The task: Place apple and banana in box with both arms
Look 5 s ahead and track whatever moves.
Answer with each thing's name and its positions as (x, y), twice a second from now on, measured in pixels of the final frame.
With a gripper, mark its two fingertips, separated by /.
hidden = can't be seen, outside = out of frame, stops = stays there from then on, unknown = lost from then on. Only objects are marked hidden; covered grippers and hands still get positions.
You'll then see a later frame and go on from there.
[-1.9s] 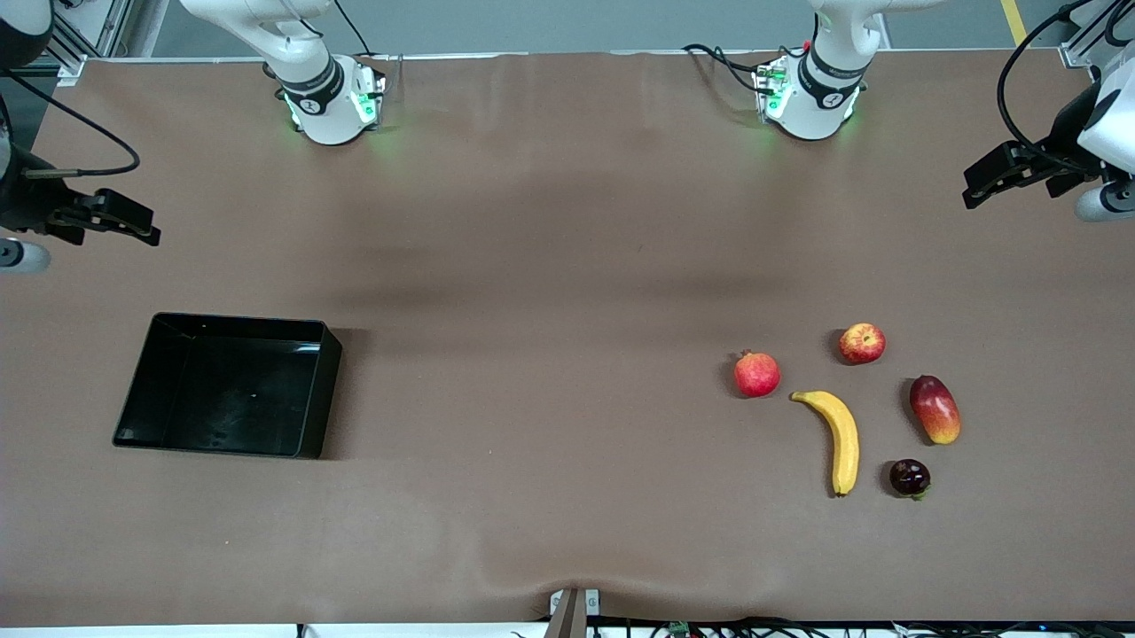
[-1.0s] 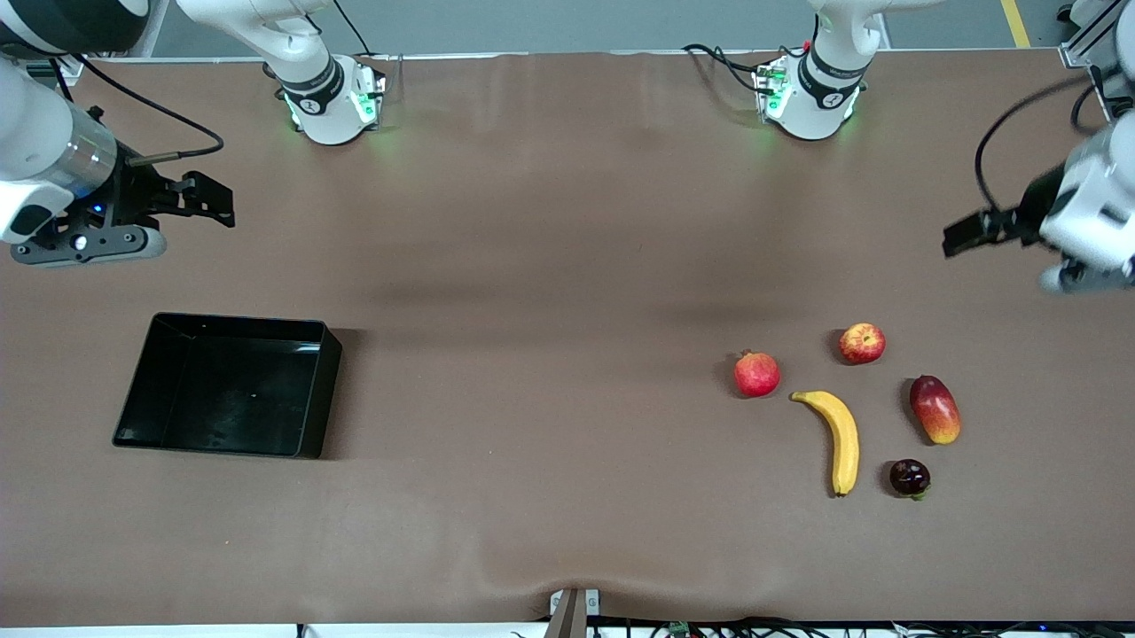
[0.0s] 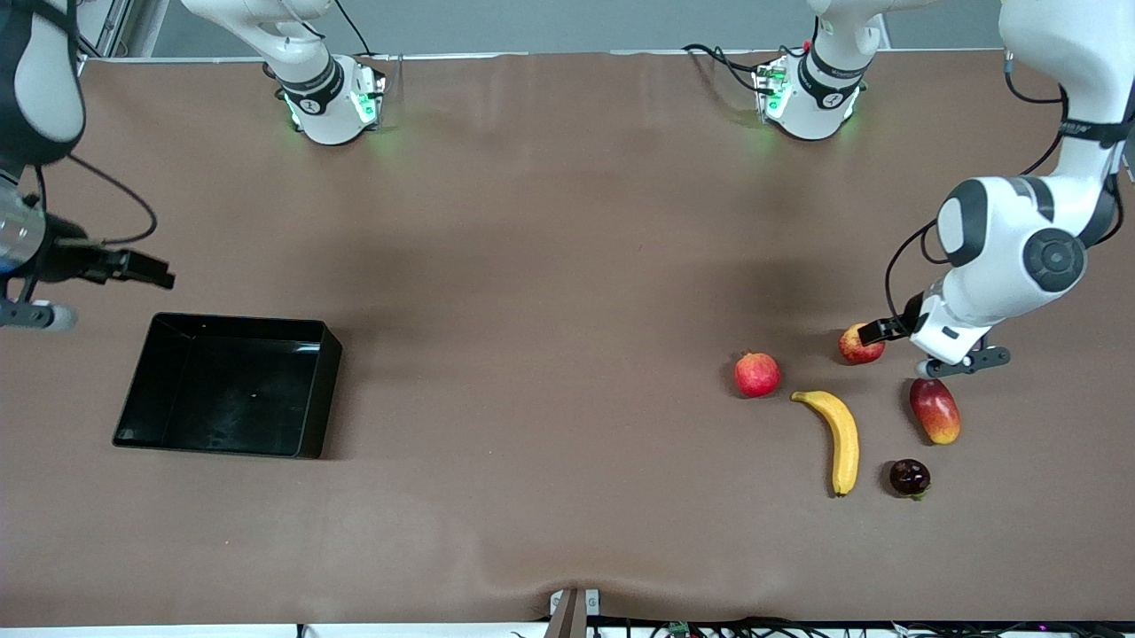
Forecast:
black box: (229, 385) (229, 385) (229, 385) (229, 385) (229, 385) (229, 386) (253, 385) (343, 376) (443, 346) (517, 333) (564, 331)
red-yellow apple: (862, 344) (862, 344) (872, 346) (883, 348) (894, 344) (892, 340) (883, 339) (880, 336) (879, 334) (850, 329) (823, 324)
robot's left gripper: (865, 342)/(912, 332) (845, 348)/(890, 339) (841, 350)/(877, 342) (855, 357)/(891, 351) (873, 347)/(913, 342) (870, 339)/(914, 336) (855, 339)/(900, 336) (857, 336)/(905, 333) (854, 335)/(902, 332) (823, 329)/(870, 325) (799, 324)/(845, 318)
robot's right gripper: (106, 278)/(169, 282) (84, 328)/(141, 336) (119, 358)/(171, 362) (117, 364)/(167, 366) (122, 368)/(169, 368) (156, 371)/(164, 371) (159, 379)/(161, 379) (259, 373)/(261, 373) (359, 347)/(361, 347) (427, 333)/(429, 333) (479, 330)/(481, 330)

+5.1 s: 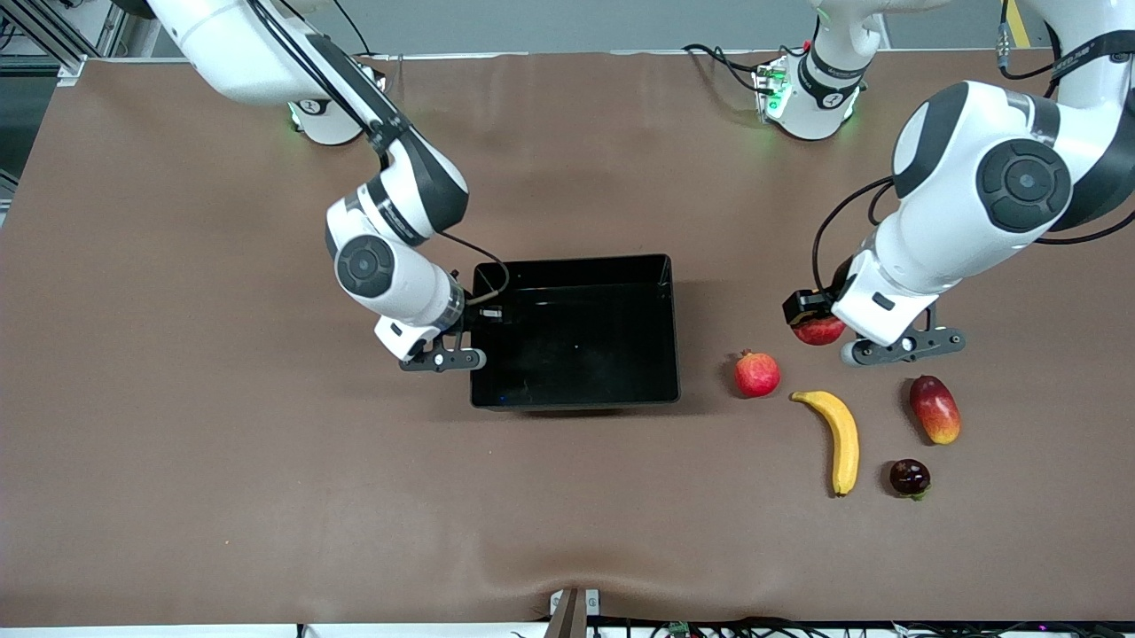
red-yellow apple: (818, 323) (796, 321) (768, 322) (754, 323) hidden hidden hidden hidden hidden (631, 333) (631, 333)
robot's left gripper: (794, 323)/(840, 316) (774, 322)/(819, 315) (749, 323)/(793, 314) (711, 328)/(752, 317) (645, 330)/(683, 316) (624, 331)/(660, 318) (612, 343)/(645, 329) (609, 342)/(644, 329) (614, 353)/(659, 334) (743, 366)/(798, 347) (857, 373)/(914, 363)
robot's right gripper: (483, 329)/(485, 329) (496, 328)/(497, 328) (499, 324)/(505, 324) (474, 336)/(512, 338) (353, 362)/(405, 360) (169, 335)/(229, 336) (62, 263)/(126, 268) (30, 220)/(99, 225) (32, 220)/(100, 225) (18, 216)/(87, 223) (12, 222)/(81, 230)

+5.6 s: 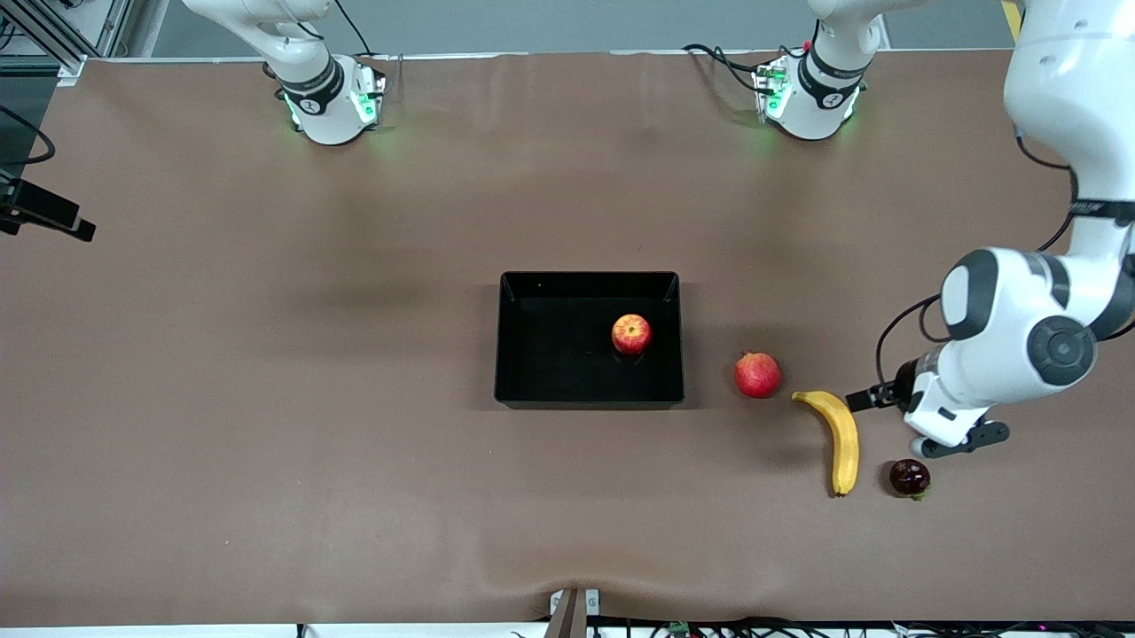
yellow banana: (839, 438) (839, 438) (844, 436) (840, 433) (797, 404) (688, 361) (607, 340) (573, 340) (553, 339) stops
robot's left gripper: (852, 406)/(900, 393) (834, 426)/(877, 411) (836, 427)/(857, 420) (841, 426)/(860, 420) (794, 393)/(816, 388) (684, 349)/(705, 342) (597, 318)/(618, 312) (558, 315)/(579, 309) (548, 323)/(567, 318) (552, 324)/(570, 320) (558, 329)/(576, 325)
robot's right gripper: (21, 228)/(91, 234) (55, 248)/(126, 250) (61, 239)/(131, 240) (62, 221)/(135, 221) (30, 245)/(97, 252) (43, 246)/(114, 247) (76, 245)/(149, 245) (65, 239)/(137, 241) (50, 234)/(117, 237) (51, 218)/(123, 220) (56, 219)/(127, 221)

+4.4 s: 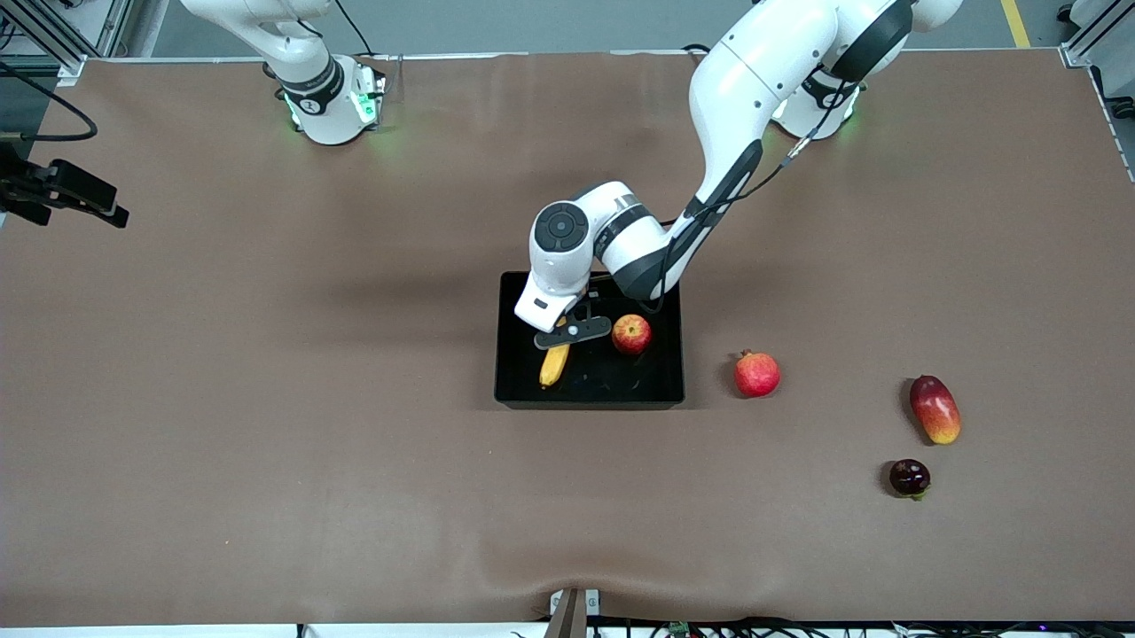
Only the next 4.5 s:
robot's left gripper: (550, 323)/(569, 319) (558, 329)/(576, 325) (544, 338)/(586, 328) (607, 358)/(660, 340) (753, 353)/(812, 330) (840, 312)/(908, 294) (881, 256)/(956, 244) (931, 232)/(1005, 217) (945, 207)/(1015, 192) (973, 192)/(1045, 182)

